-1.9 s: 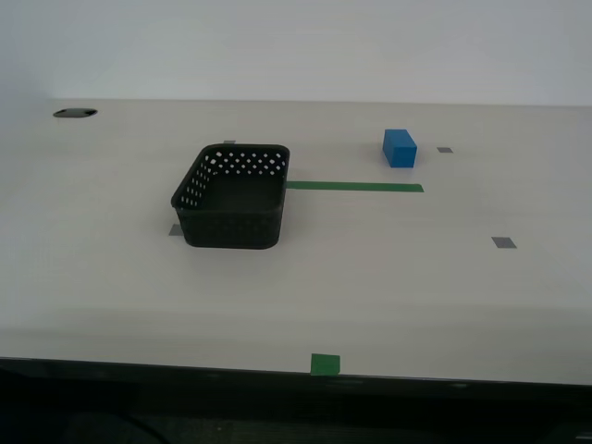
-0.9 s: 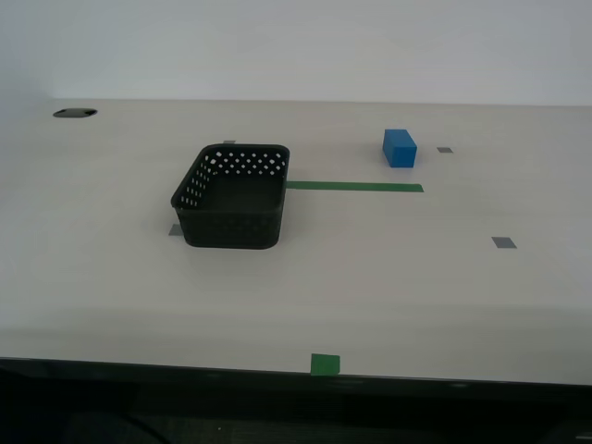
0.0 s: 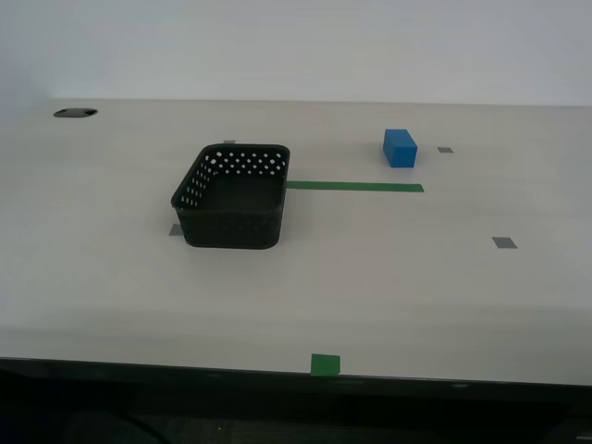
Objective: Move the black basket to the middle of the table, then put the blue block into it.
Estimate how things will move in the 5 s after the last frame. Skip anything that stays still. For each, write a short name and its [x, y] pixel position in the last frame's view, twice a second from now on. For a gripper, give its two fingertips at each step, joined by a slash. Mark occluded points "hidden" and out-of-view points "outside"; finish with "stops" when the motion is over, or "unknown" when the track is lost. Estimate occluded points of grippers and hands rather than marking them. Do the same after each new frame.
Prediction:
black perforated basket: [232, 195] [232, 195] [232, 195] [232, 195] [236, 195] [238, 195] [248, 188] [318, 170] [327, 174] [323, 180] [323, 180]
robot's left gripper: outside [136, 32]/[136, 32] [171, 144]/[171, 144] [185, 124]/[188, 124] [193, 167]/[223, 164] [197, 198]/[217, 199] [215, 190]/[215, 190] [295, 161]/[295, 161] [303, 164]/[303, 164] [296, 165]/[302, 165] [293, 103]/[320, 104]

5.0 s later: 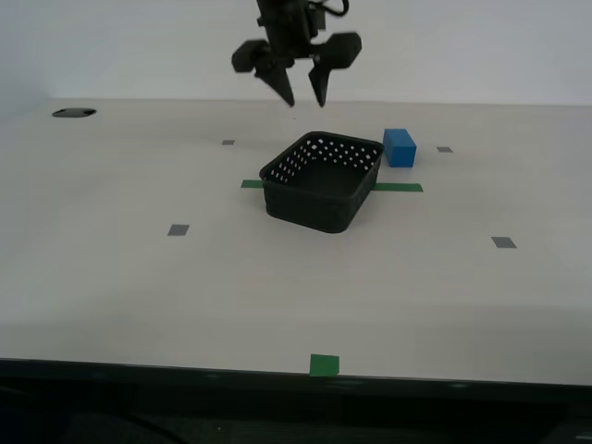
blue block: [400, 148] [400, 148] [400, 148] [400, 148] [402, 138] [407, 110] [360, 84] [335, 124] [322, 162] [316, 175] [316, 175]
robot's left gripper: [293, 103]/[320, 104] outside outside [176, 21]/[176, 21] [182, 23]/[182, 23] [182, 22]/[182, 22] [183, 40]/[183, 40] [178, 43]/[178, 43] stops
robot's right gripper: outside [456, 39]/[456, 39] [388, 83]/[414, 87] [384, 146]/[414, 146] [385, 146]/[412, 145] [393, 131]/[411, 131] [358, 73]/[377, 79] [318, 143]/[337, 144] [303, 130]/[339, 128] stops

